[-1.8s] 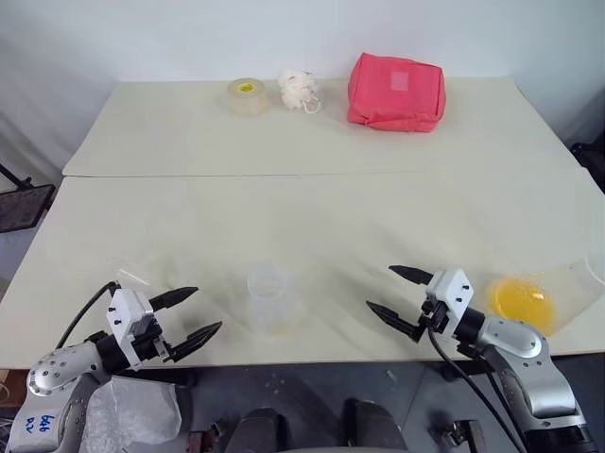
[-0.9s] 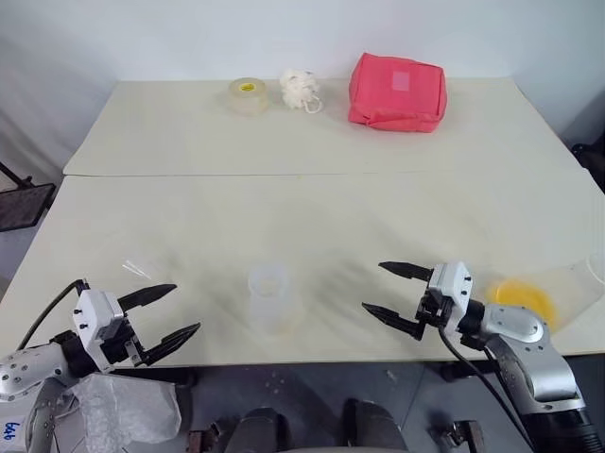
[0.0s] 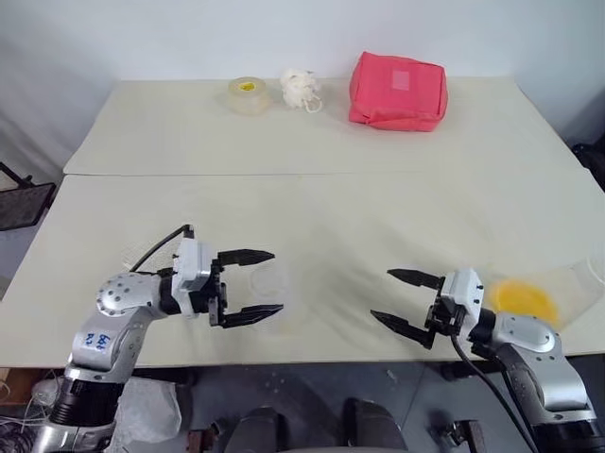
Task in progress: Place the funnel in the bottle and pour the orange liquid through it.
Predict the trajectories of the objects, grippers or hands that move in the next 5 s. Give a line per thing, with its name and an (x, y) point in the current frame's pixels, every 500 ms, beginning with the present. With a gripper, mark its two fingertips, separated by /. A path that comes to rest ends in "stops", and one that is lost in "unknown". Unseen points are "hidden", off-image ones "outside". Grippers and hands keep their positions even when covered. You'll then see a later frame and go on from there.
translucent conical bottle: (271, 300) (276, 281) (310, 249) (338, 234) (338, 232) (335, 240) (344, 237) (355, 231) (367, 225) (362, 225) (352, 228)
large clear plastic carafe: (554, 294) (561, 297) stops
left gripper: (275, 256)/(284, 306) (282, 250)/(293, 282) (320, 219)/(330, 245) (348, 206)/(359, 233) (346, 207)/(357, 245) (306, 220)/(323, 258) (312, 215)/(329, 253) (331, 206)/(347, 244) (350, 197)/(365, 235) (345, 201)/(360, 239) (335, 208)/(349, 246)
right gripper: (387, 271)/(370, 310) (391, 278)/(374, 317) (406, 260)/(384, 298) (410, 257)/(385, 294) (412, 254)/(385, 290) (411, 245)/(385, 282) (412, 246)/(386, 282) (413, 250)/(387, 285) (414, 253)/(388, 288) (414, 251)/(388, 286) (414, 247)/(387, 283)

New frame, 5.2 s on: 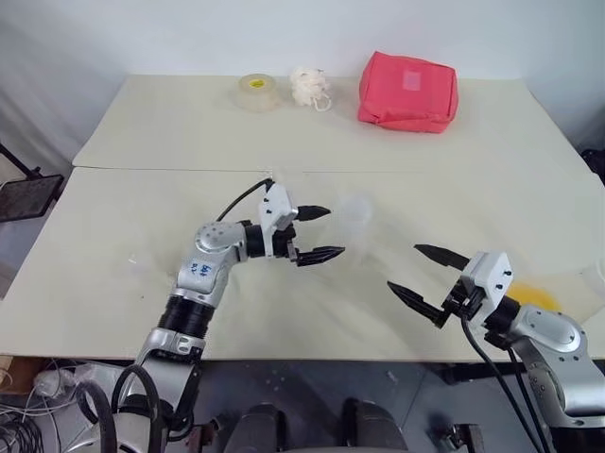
clear funnel: (150, 265) (150, 265) (150, 265) (150, 265) (150, 265) (153, 255) (249, 158) (330, 162) (357, 169) (355, 191) (356, 193)
left gripper: (331, 211)/(345, 248) (277, 247)/(293, 286) (167, 268)/(199, 297) (110, 260)/(140, 278) (145, 269)/(151, 276) (147, 257)/(148, 260) (240, 156)/(242, 161) (318, 160)/(320, 166) (351, 168)/(351, 175) (352, 190)/(346, 202) (361, 139)/(344, 199)
right gripper: (414, 245)/(387, 281) (410, 247)/(386, 284) (404, 255)/(388, 296) (396, 255)/(382, 296) (394, 252)/(380, 294) (396, 248)/(379, 289) (403, 232)/(383, 274) (416, 241)/(391, 280) (423, 245)/(393, 283) (424, 243)/(394, 281) (448, 234)/(412, 270)

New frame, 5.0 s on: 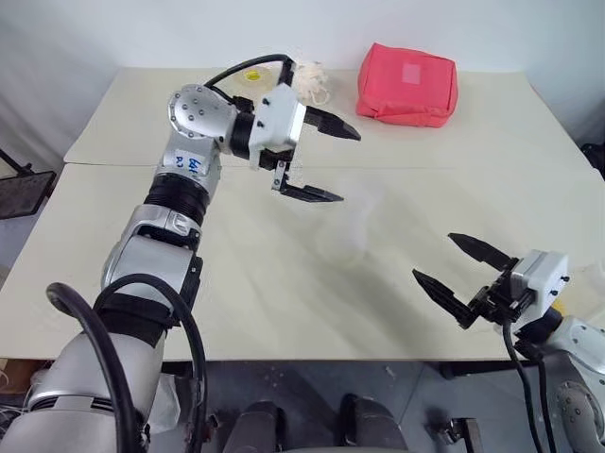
large clear plastic carafe: (562, 298) (561, 297) (560, 296) (559, 296) (561, 297) (560, 292) (525, 242) (489, 193) (451, 157) (429, 131) (413, 111)
left gripper: (361, 139)/(344, 199) (331, 156)/(326, 210) (304, 191)/(308, 235) (283, 219)/(294, 254) (287, 219)/(299, 254) (287, 217)/(300, 252) (282, 219)/(293, 254) (276, 220)/(287, 256) (275, 215)/(284, 253) (281, 204)/(289, 247) (285, 198)/(291, 243)
right gripper: (448, 234)/(412, 270) (504, 240)/(466, 263) (560, 251)/(523, 261) (603, 262)/(564, 262) (603, 266)/(565, 266) (603, 253)/(557, 258) (562, 205)/(516, 214) (520, 156)/(476, 170) (459, 132)/(424, 142) (400, 147)/(392, 127) (363, 154)/(369, 119)

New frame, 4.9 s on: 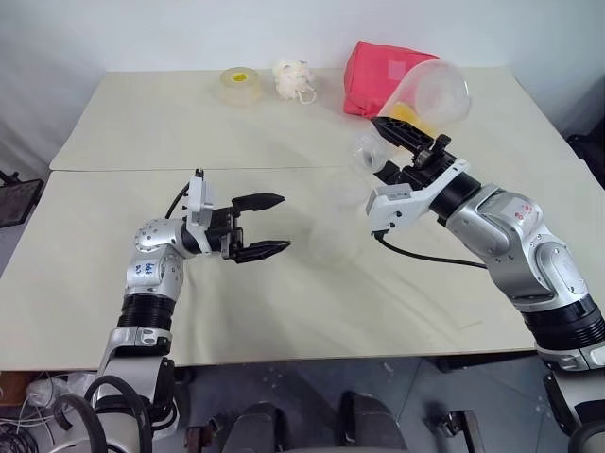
large clear plastic carafe: (414, 112) (410, 106) (409, 103) (409, 106) (404, 101) (398, 96) (421, 122) (452, 161) (444, 193) (438, 186) (429, 193)
left gripper: (285, 198)/(291, 243) (285, 198)/(291, 243) (286, 198)/(292, 242) (286, 199)/(292, 243) (285, 198)/(291, 242) (284, 197)/(290, 241) (278, 196)/(286, 239) (271, 194)/(283, 234) (253, 196)/(271, 227) (251, 202)/(268, 232) (250, 205)/(268, 236)
right gripper: (363, 154)/(371, 119) (361, 153)/(363, 120) (361, 155)/(360, 124) (364, 158)/(362, 129) (360, 156)/(356, 128) (355, 154)/(350, 126) (413, 134)/(388, 127) (480, 137)/(438, 144) (490, 161)/(445, 167) (501, 147)/(446, 155) (496, 132)/(444, 143)

